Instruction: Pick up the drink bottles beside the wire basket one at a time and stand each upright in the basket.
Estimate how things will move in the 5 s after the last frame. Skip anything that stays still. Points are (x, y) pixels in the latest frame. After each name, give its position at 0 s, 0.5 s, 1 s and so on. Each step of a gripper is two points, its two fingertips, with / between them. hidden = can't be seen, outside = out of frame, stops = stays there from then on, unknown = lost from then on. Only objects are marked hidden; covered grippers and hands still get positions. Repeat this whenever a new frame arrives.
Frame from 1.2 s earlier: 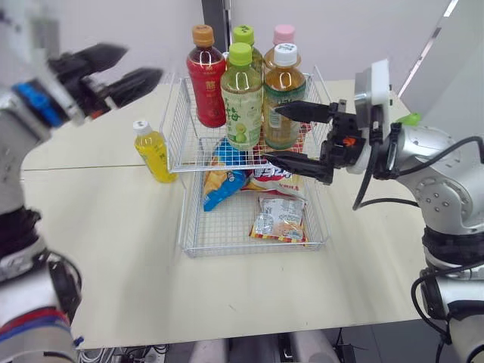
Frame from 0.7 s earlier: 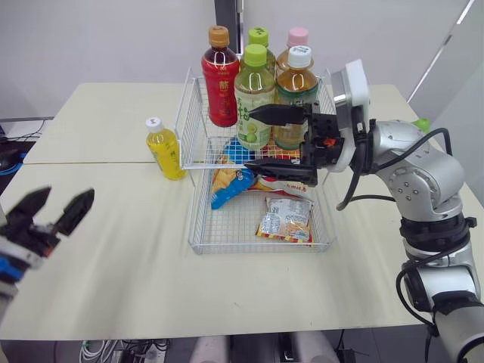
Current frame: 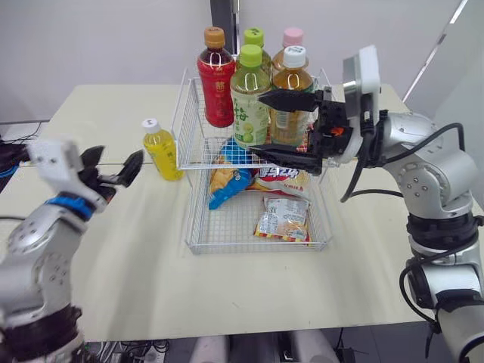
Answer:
yellow drink bottle with white cap: (162, 151) (162, 151) (162, 151) (149, 142) (132, 107) (148, 74) (155, 72) (135, 72) (173, 36) (198, 84) (205, 100)
left gripper: (104, 146)/(143, 150) (129, 125)/(162, 130) (141, 120)/(167, 124) (131, 105)/(153, 109) (124, 53)/(144, 60) (159, 3)/(174, 10) (170, 1)/(184, 8) (144, 1)/(158, 8) (175, 0)/(193, 0) (197, 17)/(218, 25) (196, 39)/(221, 51)
right gripper: (257, 98)/(248, 148) (269, 93)/(257, 144) (273, 94)/(259, 144) (275, 92)/(262, 141) (272, 95)/(259, 143) (270, 98)/(257, 146) (273, 100)/(259, 148) stops

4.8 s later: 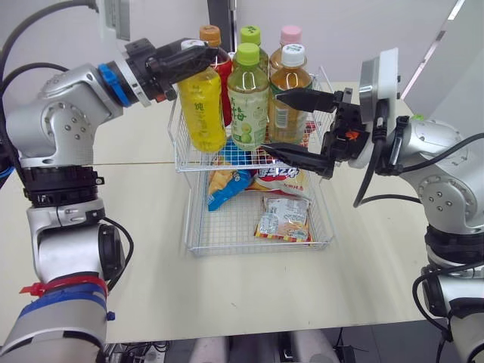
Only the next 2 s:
left gripper: (194, 39)/(218, 50) (200, 39)/(225, 51) (170, 0)/(194, 8) (33, 12)/(72, 23) (77, 148)/(111, 155)
right gripper: (275, 96)/(260, 146) (275, 98)/(261, 147) (274, 99)/(260, 149) (408, 14)/(383, 52) (398, 125)/(376, 150)

